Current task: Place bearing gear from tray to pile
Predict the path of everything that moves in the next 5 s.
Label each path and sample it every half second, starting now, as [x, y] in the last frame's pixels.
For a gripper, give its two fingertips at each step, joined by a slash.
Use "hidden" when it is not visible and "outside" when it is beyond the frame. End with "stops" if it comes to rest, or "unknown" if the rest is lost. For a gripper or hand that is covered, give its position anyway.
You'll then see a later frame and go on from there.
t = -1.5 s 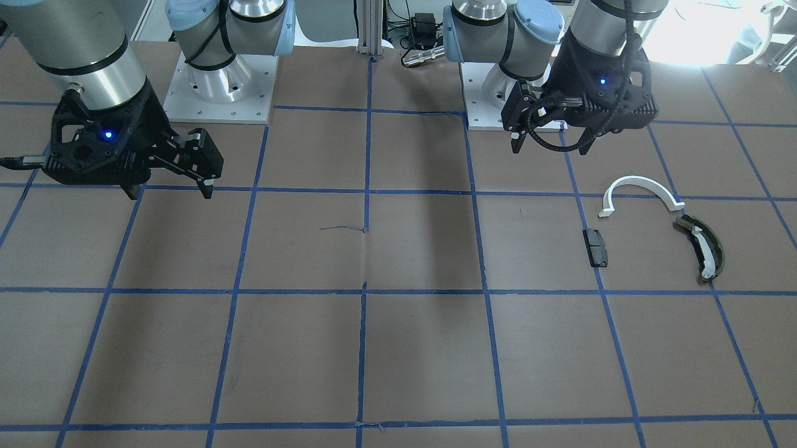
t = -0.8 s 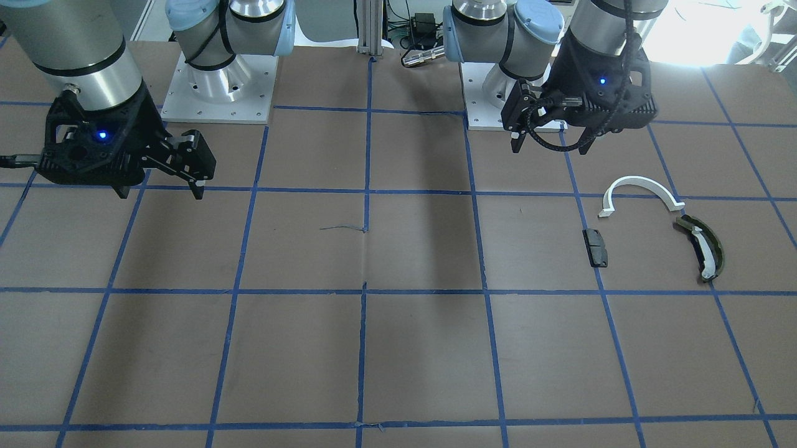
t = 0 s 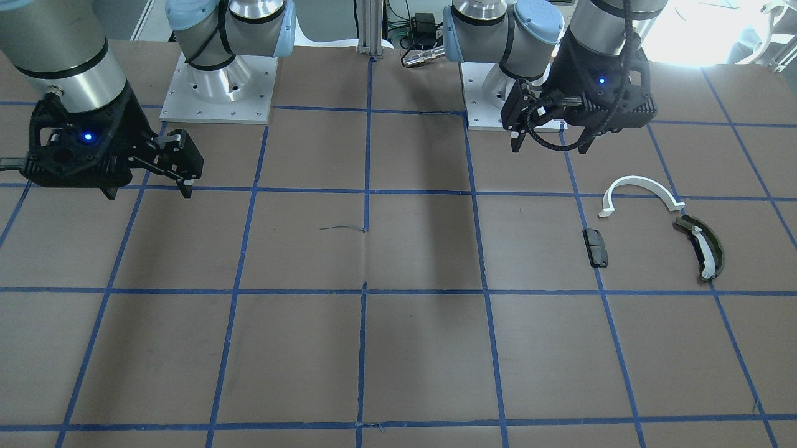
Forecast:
robot's right gripper: [187, 193]/[118, 193] [177, 194]/[107, 196] [81, 205]/[7, 211] outside outside outside outside outside outside outside outside

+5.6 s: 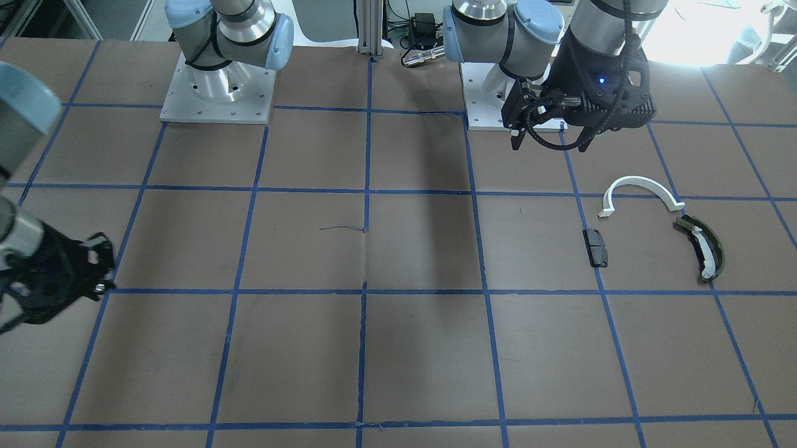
robot's left gripper: [576, 149]/[516, 147] [575, 149]/[515, 148] [576, 149]/[516, 147] [575, 149]/[516, 147] [563, 163]/[504, 162] [463, 236]/[408, 236] [389, 273]/[341, 276] [381, 288]/[341, 291] [379, 289]/[350, 291] [372, 291]/[360, 292] [470, 283]/[458, 284]
robot's right gripper: [99, 283]/[86, 293] [286, 308]/[274, 315] [362, 285]/[350, 289] [356, 289]/[319, 301] [201, 311]/[144, 333] outside outside outside outside outside outside

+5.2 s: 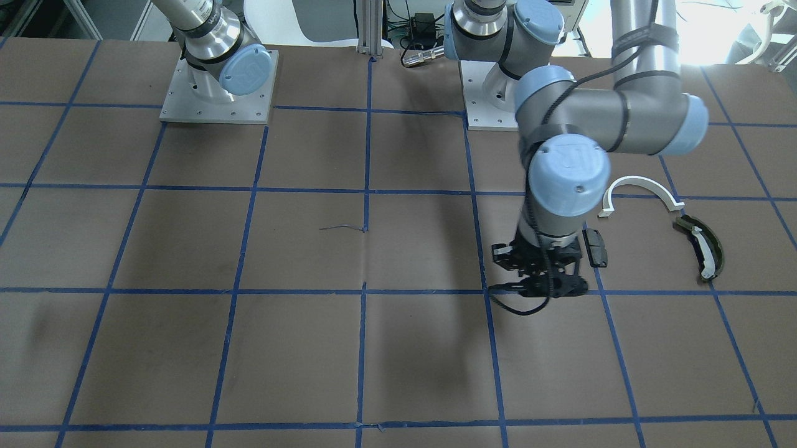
robot's left gripper: [539, 270]/[526, 271] [632, 247]/[620, 246] [643, 234]/[633, 232] [651, 235]/[637, 233] [669, 250]/[630, 245] [607, 260]/[565, 257] [495, 258]/[457, 260] [419, 268]/[383, 270] [392, 279]/[357, 282] [387, 280]/[358, 283] [378, 281]/[367, 282]
robot's right gripper: outside [75, 267]/[60, 275] [283, 262]/[271, 265] [362, 271]/[351, 272] [374, 277]/[352, 281] [359, 276]/[308, 283] [288, 223]/[224, 227] [218, 167]/[149, 168] [220, 160]/[154, 160] stops

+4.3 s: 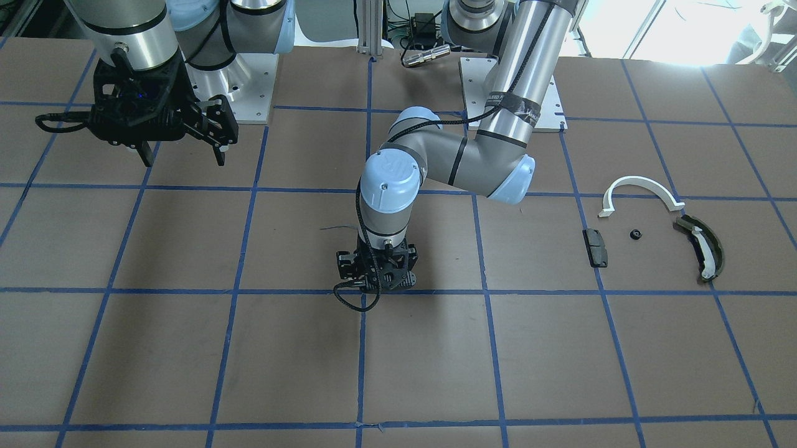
robot's left gripper: [389, 279]/[357, 283] [382, 280]/[364, 282] [382, 280]/[370, 280] [470, 271]/[458, 270] [578, 254]/[566, 252] [650, 228]/[640, 226] [637, 231]/[627, 230] [633, 234]/[624, 232] [642, 236]/[619, 233] [654, 230]/[617, 226] [582, 197]/[531, 194]
robot's right gripper: [220, 161]/[155, 162] [220, 162]/[155, 163] [221, 162]/[155, 164] [220, 164]/[154, 166] [221, 164]/[155, 165] [237, 162]/[173, 163] stops

